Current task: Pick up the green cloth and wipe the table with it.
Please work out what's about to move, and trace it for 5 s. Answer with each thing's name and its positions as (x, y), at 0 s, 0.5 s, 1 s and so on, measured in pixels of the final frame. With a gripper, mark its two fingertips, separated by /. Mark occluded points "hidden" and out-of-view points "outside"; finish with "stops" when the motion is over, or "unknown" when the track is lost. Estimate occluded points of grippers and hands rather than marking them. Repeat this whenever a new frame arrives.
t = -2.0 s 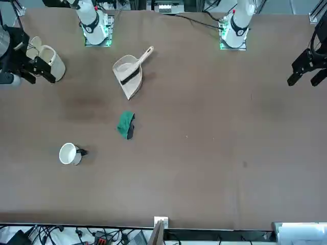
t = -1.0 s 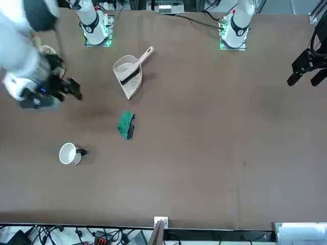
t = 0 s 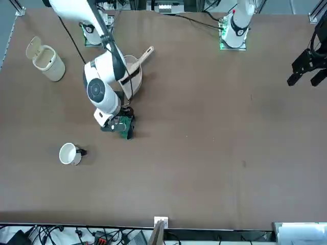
green cloth: (126, 125) (126, 125) (126, 125) (127, 124) (127, 124) (123, 120) (111, 118) (97, 116) (84, 113) (76, 110) (90, 109)
left gripper: (121, 120)/(133, 119) (120, 121)/(133, 120) (121, 125)/(134, 125) (123, 125)/(132, 125) (126, 125)/(130, 125) (122, 121)/(126, 121) (110, 119)/(114, 119) (97, 117)/(101, 117) (84, 114)/(88, 115) (76, 111)/(80, 112) (90, 111)/(94, 112)

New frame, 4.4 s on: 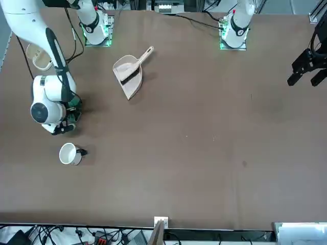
green cloth: (73, 110) (86, 109) (97, 110) (98, 111) (75, 109) (68, 109) (89, 114) (107, 121) (121, 124) (131, 120) (133, 118)
left gripper: (73, 111)/(76, 112) (87, 111)/(90, 112) (98, 111)/(101, 112) (98, 112)/(101, 113) (75, 110)/(78, 111) (68, 110)/(72, 111) (89, 115)/(92, 116) (107, 120)/(111, 122) (121, 121)/(124, 122) (130, 117)/(134, 118) (130, 117)/(137, 119)

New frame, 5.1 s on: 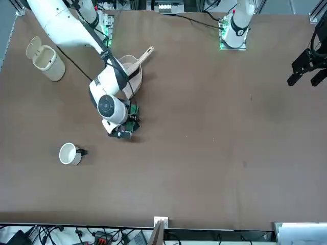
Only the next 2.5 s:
left gripper: (128, 117)/(137, 120) (113, 121)/(122, 124) (75, 121)/(82, 125) (53, 116)/(64, 123) (35, 108)/(53, 111) (28, 99)/(49, 99)

